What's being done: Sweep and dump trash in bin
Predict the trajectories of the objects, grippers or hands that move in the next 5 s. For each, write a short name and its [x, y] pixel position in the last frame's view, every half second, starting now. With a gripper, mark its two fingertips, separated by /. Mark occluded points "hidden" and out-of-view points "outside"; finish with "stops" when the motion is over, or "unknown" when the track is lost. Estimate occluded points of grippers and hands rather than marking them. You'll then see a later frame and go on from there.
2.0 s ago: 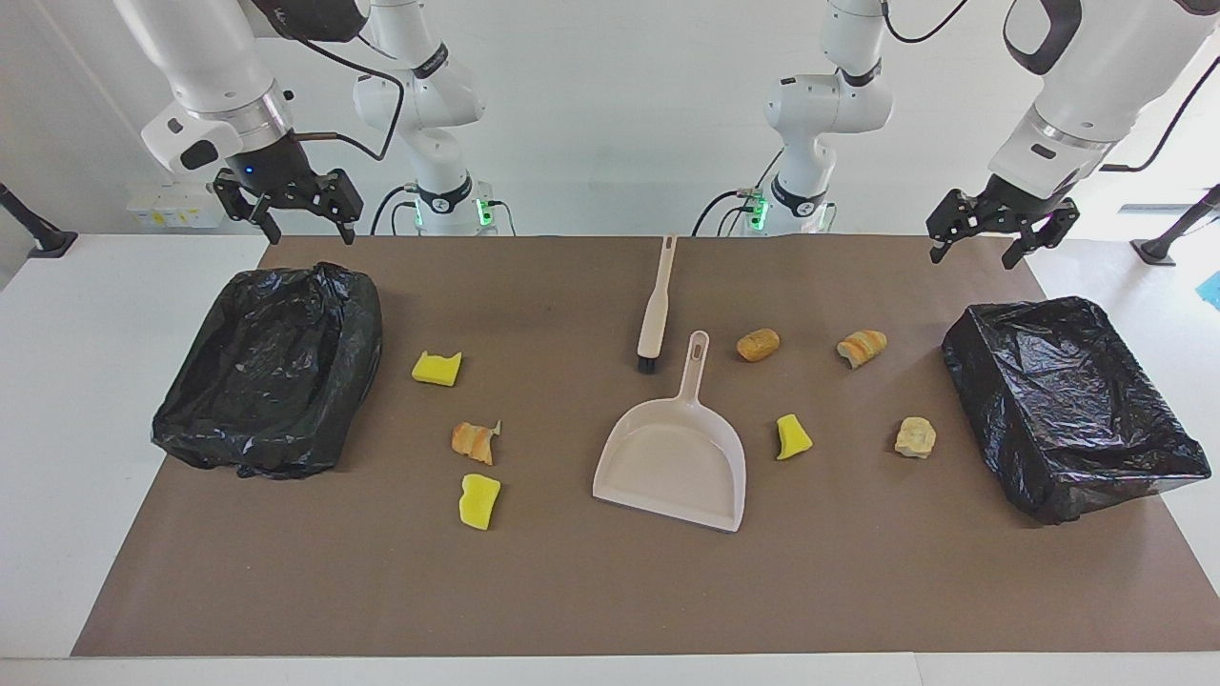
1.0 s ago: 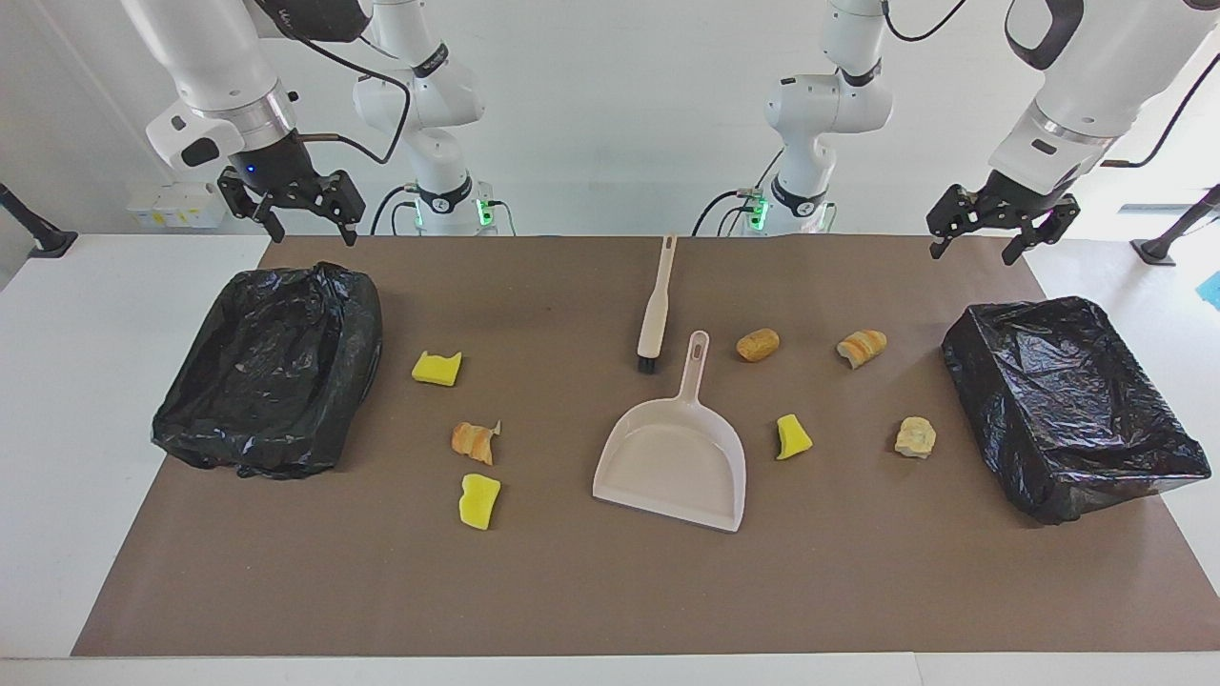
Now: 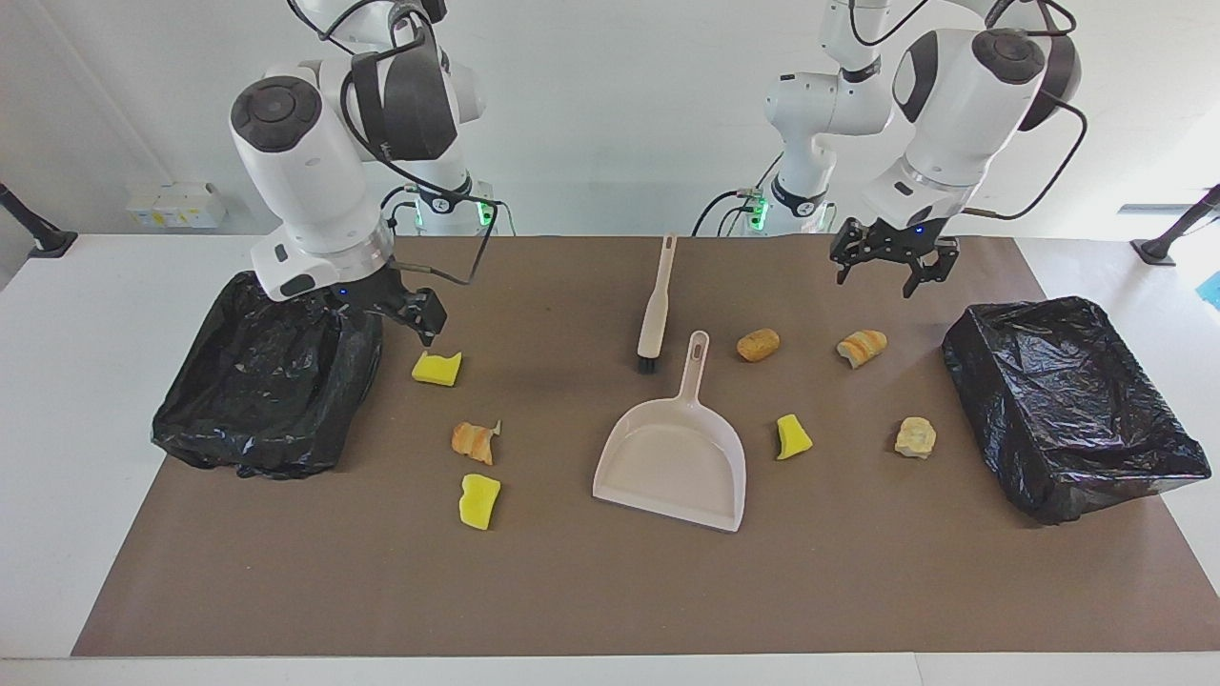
beige dustpan: [673, 455] [673, 455] [673, 455] [673, 455] [673, 455] [673, 455] [673, 455] [670, 457] [637, 474] [622, 451] [591, 409]
beige hand brush: [656, 311] [656, 311] [656, 311] [656, 311] hidden hidden hidden hidden [682, 303] [745, 315] [842, 353]
robot's left gripper: [844, 281]/[905, 293] [752, 282]/[805, 295] [668, 274]/[713, 286] [644, 271]/[687, 282] [656, 279]/[676, 284] [661, 281]/[672, 284] [662, 281]/[673, 284] [663, 281]/[675, 284] [683, 266]/[695, 268] [730, 272]/[743, 273] [834, 307]/[848, 308]
robot's right gripper: [363, 326]/[426, 340] [453, 378]/[510, 393] [554, 402]/[604, 423] [622, 389]/[672, 406] [652, 373]/[703, 386] [665, 374]/[716, 385] [672, 372]/[719, 381] [687, 378]/[706, 382] [654, 394]/[671, 397] [627, 370]/[646, 369] [535, 329]/[553, 321]

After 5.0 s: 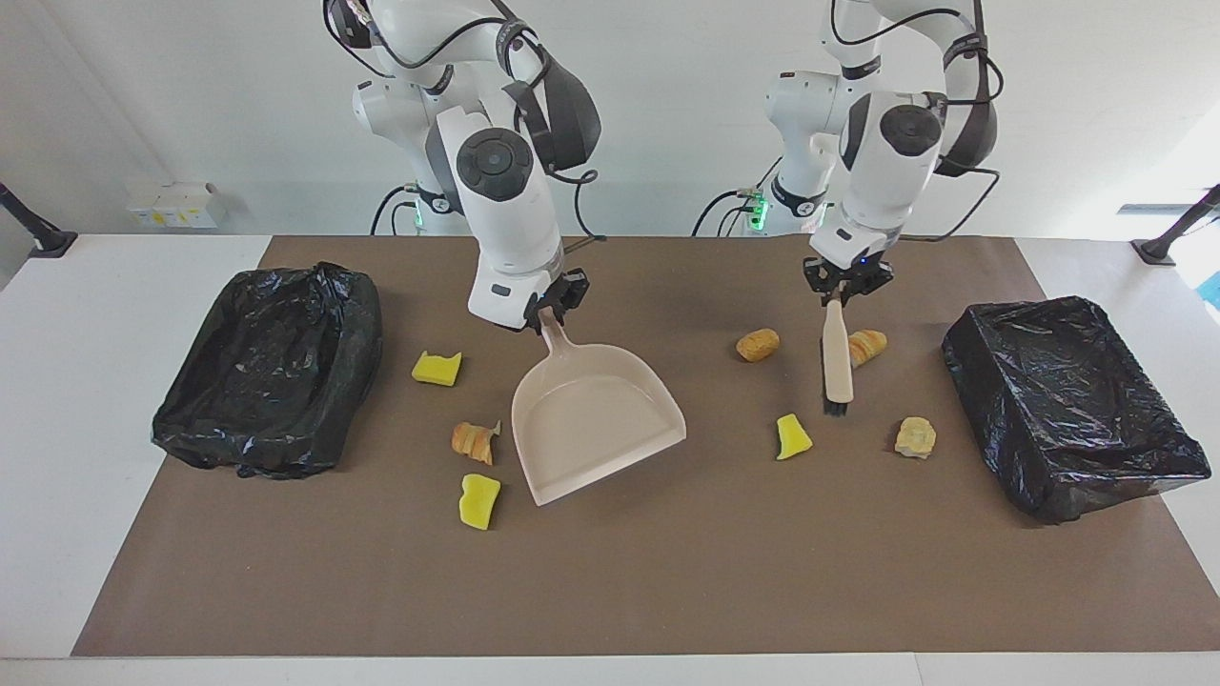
beige dustpan: [591, 412] [586, 383] [594, 377] [621, 373] [618, 375] [618, 375] [618, 375] [618, 375] [618, 375] [621, 368] [629, 352]
beige hand brush: [835, 349] [927, 398] [939, 430] [870, 423] [855, 412] [863, 420] [800, 411] [705, 381] [697, 351] [792, 334] [894, 311]
yellow and green sponge wedge: [791, 436] [791, 436] [791, 436] [791, 436] [778, 433] [776, 433] [745, 426] [672, 403] [620, 385] [626, 378] [635, 362]
pale bread chunk: [915, 436] [915, 436] [924, 438] [864, 431] [805, 410] [793, 406] [759, 398] [685, 373] [636, 353] [639, 344] [645, 329]
robot's left gripper: [826, 304]/[840, 305] [919, 351]/[934, 352] [933, 380]/[949, 383] [871, 374]/[886, 378] [844, 354]/[858, 358] [882, 375]/[897, 378] [807, 366]/[820, 370] [704, 336]/[716, 340] [664, 302]/[677, 303] [786, 296]/[800, 293] [861, 277]/[873, 270]
robot's right gripper: [538, 331]/[557, 323] [501, 336]/[513, 321] [512, 364]/[517, 347] [544, 369]/[547, 353] [542, 369]/[546, 354] [540, 365]/[544, 350] [540, 364]/[544, 348] [540, 364]/[544, 348] [540, 363]/[544, 348] [543, 358]/[547, 343] [554, 348]/[556, 334]

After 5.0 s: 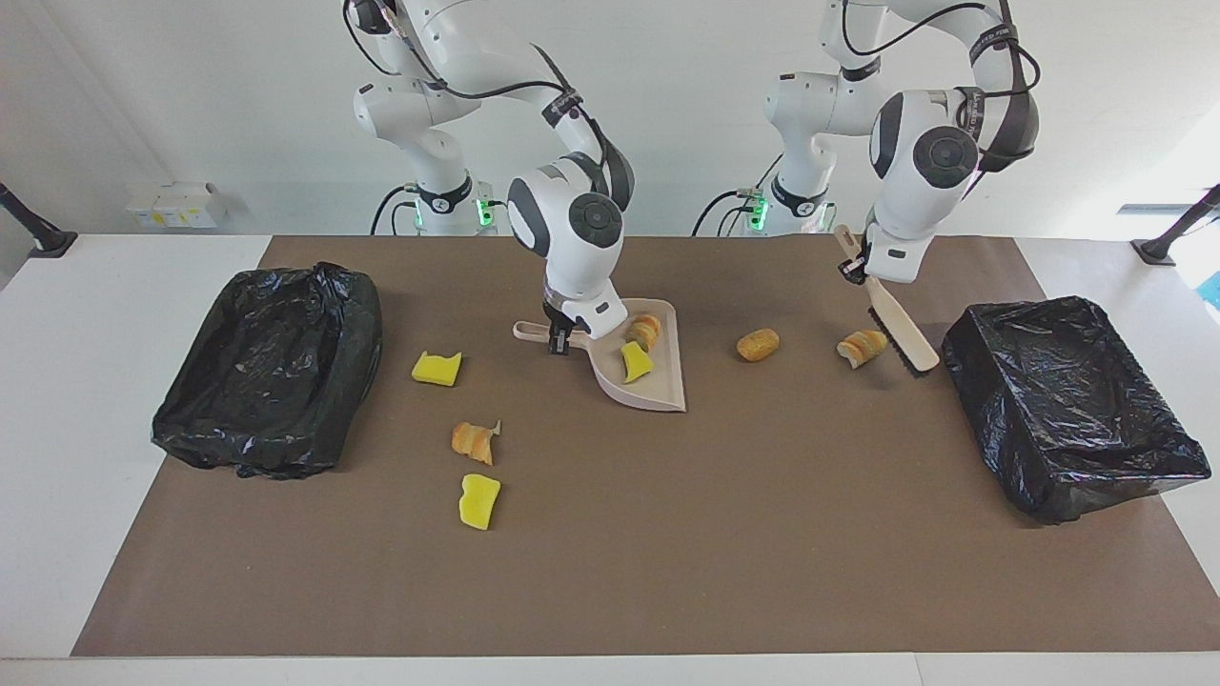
beige dustpan: [629, 353] [627, 347] [621, 342] [616, 337] [614, 336] [614, 335] [611, 332] [599, 332] stops
beige hand brush: [894, 314] [870, 293] [813, 316] [753, 335] [674, 334] [648, 332] [707, 323] [713, 290] [673, 286] [636, 305] [652, 324]
yellow and green sponge wedge: [635, 362] [632, 356] [627, 351] [619, 344] [605, 323] [602, 318] [593, 315] [580, 314] stops
pale bread chunk: [644, 330] [644, 326] [639, 321] [635, 316] [633, 315] [630, 313] [624, 309] [610, 309] stops
striped croissant piece: [862, 347] [840, 349] [786, 353] [726, 356] [627, 356] [605, 356] [603, 353] [592, 353] stops
small brown bread roll: [757, 345] [750, 342] [732, 335] [712, 327] [680, 310] [670, 307] [667, 307] [667, 307] [654, 311] [630, 319] [627, 323]
robot's left gripper: [858, 281]/[870, 275] [844, 263]/[855, 257] [803, 289]/[814, 287] [735, 300]/[747, 300] [659, 297]/[671, 298] [627, 294]/[639, 295] [678, 295]/[689, 290] [689, 262]/[699, 256] [646, 248]/[657, 246] [617, 268]/[629, 268] [617, 285]/[629, 285]
robot's right gripper: [553, 350]/[555, 335] [554, 344]/[556, 329] [553, 341]/[555, 327] [542, 327]/[545, 312] [541, 326]/[544, 311] [541, 326]/[544, 311] [536, 330]/[538, 315] [520, 337]/[520, 321] stops

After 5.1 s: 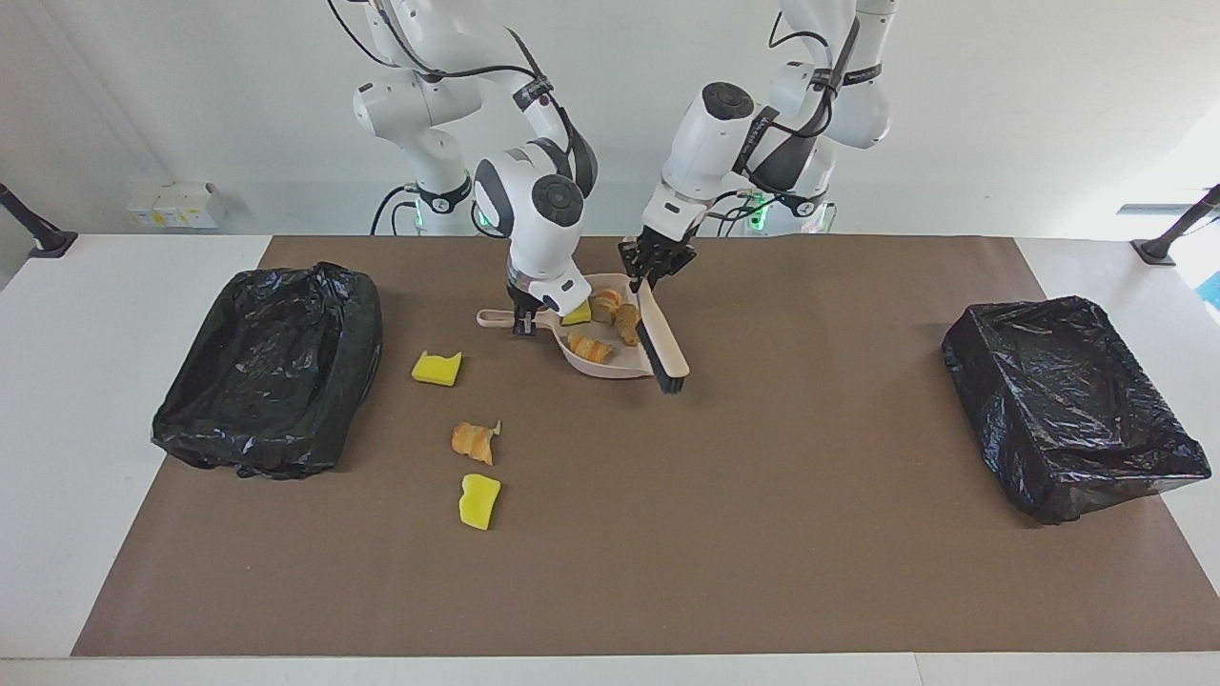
beige dustpan: [595, 326] [576, 337] [507, 344] [323, 334] [224, 315] [202, 326] [182, 326] [169, 320] [168, 317] [183, 322] [187, 331]
beige hand brush: [658, 328] [714, 315] [707, 297] [667, 279] [655, 279] stops
yellow and green sponge wedge: [576, 311] [563, 318] [500, 320] [332, 304] [228, 286] [199, 298] [186, 298] [182, 295] [204, 301] [224, 309] [241, 321]
pale bread chunk: [606, 303] [595, 314] [540, 315] [376, 303] [275, 290] [247, 302] [233, 303] [236, 300] [281, 311] [294, 314] [294, 314]
striped croissant piece: [587, 349] [566, 359] [482, 366] [288, 351] [188, 327] [174, 340] [176, 341] [211, 339] [266, 348] [280, 351] [280, 351]
small brown bread roll: [627, 324] [613, 335] [543, 343] [345, 337] [248, 323] [232, 336] [240, 342] [291, 348] [323, 347] stops
robot's left gripper: [632, 291]/[644, 290] [704, 275]/[716, 273] [693, 256]/[705, 254] [648, 246]/[660, 245] [640, 250]/[660, 249] [673, 284]/[714, 272] [756, 326]/[802, 316] [866, 322]/[919, 319] [903, 282]/[961, 281] [927, 262]/[988, 261] [913, 260]/[975, 261]
robot's right gripper: [518, 333]/[518, 318] [502, 339]/[504, 325] [431, 333]/[439, 317] [243, 303]/[259, 288] [115, 266]/[132, 251] [87, 287]/[101, 270] [64, 285]/[77, 268] [51, 280]/[63, 262] [48, 275]/[60, 258] [66, 282]/[78, 264] [78, 284]/[89, 265]

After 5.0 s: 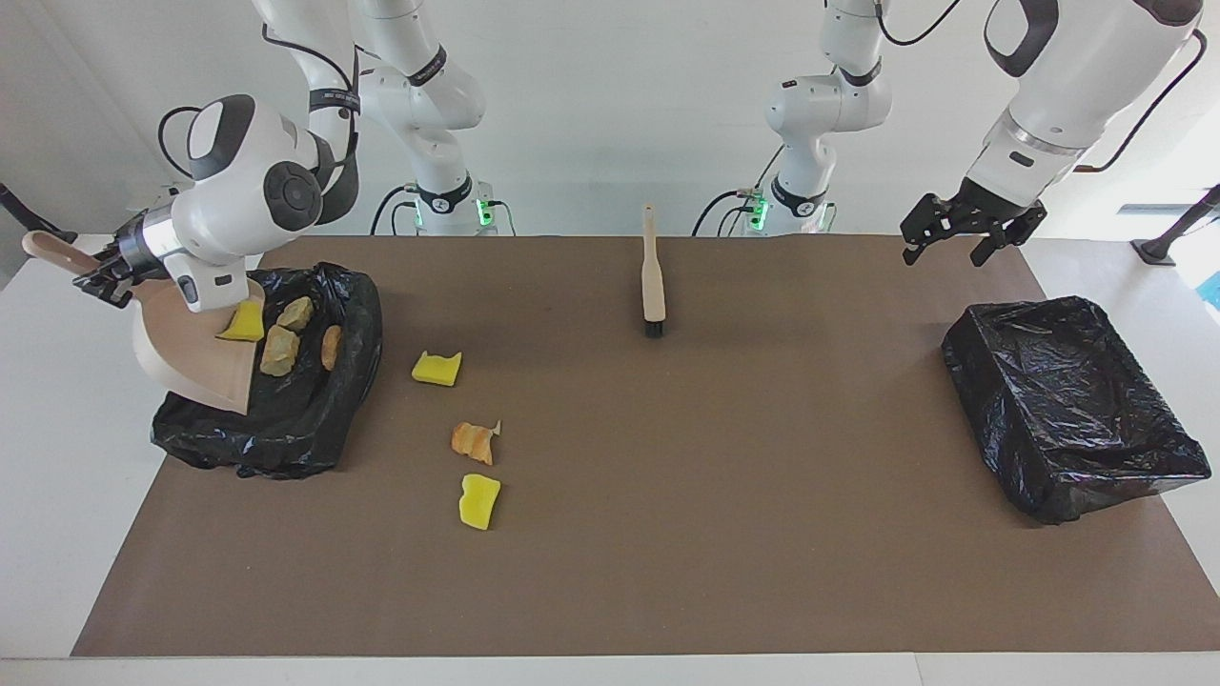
beige dustpan: [187, 332] [192, 333] [209, 335] [254, 342] [389, 384] [554, 437] [649, 462] [679, 461] stops
yellow and green sponge wedge: [242, 322] [300, 389] [303, 393] [303, 393] hidden [303, 393] stops
robot's right gripper: [81, 284]/[92, 265] [91, 280]/[102, 262] [98, 260]/[115, 245] [179, 251]/[204, 245] [367, 286]/[390, 286] [563, 349]/[583, 349] [658, 377]/[677, 377] [672, 382]/[690, 381] [646, 370]/[690, 367] [605, 295]/[661, 292] [630, 252]/[676, 250]

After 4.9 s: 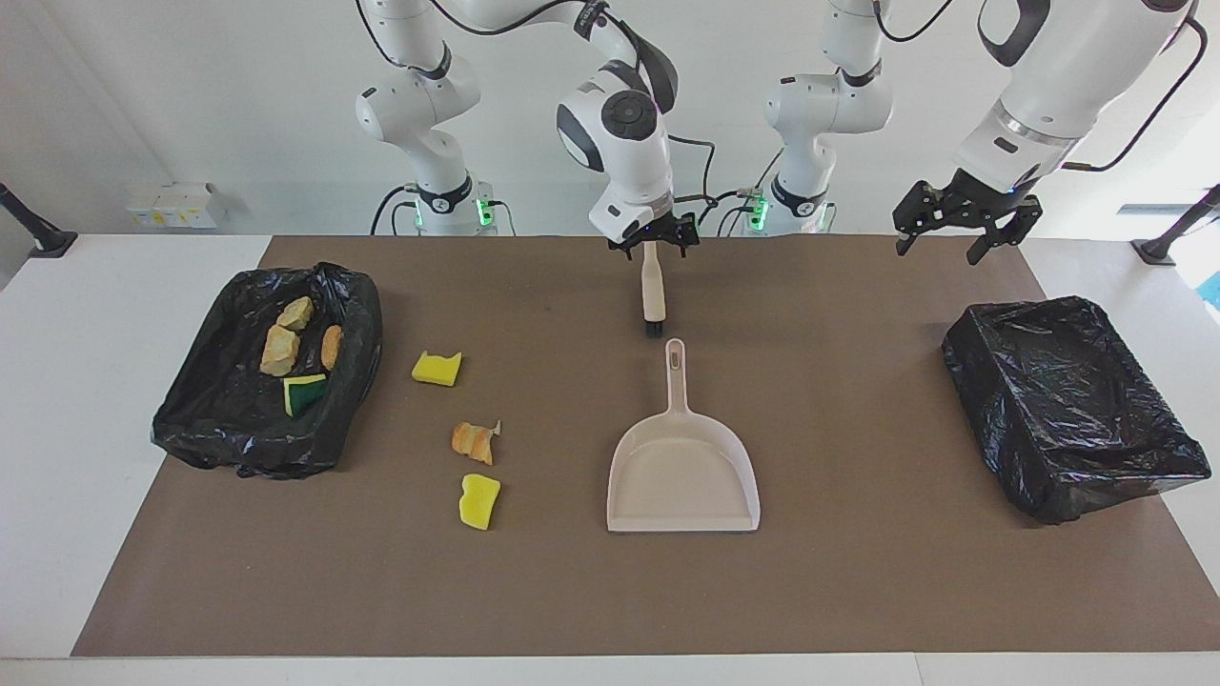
beige hand brush: [652, 278] [652, 278] [649, 280] [640, 283] [602, 295] [538, 318] [474, 342] [459, 365] [460, 380] [438, 417] [462, 453]
notched yellow sponge piece: [437, 368] [437, 368] [437, 368] [437, 368] [439, 369] [446, 372] [453, 375] [489, 387] [490, 406] [458, 436] [478, 449]
torn orange croissant piece: [475, 442] [475, 442] [475, 442] [475, 442] [475, 442] [475, 442] [475, 442] [478, 447] [488, 455] [492, 457] [513, 451]
robot's left gripper: [904, 251]/[970, 258] [904, 251]/[970, 258] [904, 251]/[970, 258] [888, 249]/[954, 258] [847, 260]/[914, 273] [764, 324]/[823, 338] [684, 374]/[738, 378] [662, 380]/[709, 380] [654, 378]/[694, 378] [660, 381]/[681, 381] [679, 388]/[697, 391]
robot's right gripper: [632, 257]/[681, 254] [623, 251]/[665, 251] [634, 248]/[660, 248] [638, 252]/[651, 253] [605, 255]/[618, 256] [478, 289]/[492, 292] [413, 297]/[427, 301] [461, 320]/[474, 321] [486, 327]/[500, 328] [408, 366]/[424, 365] [438, 421]/[454, 419]

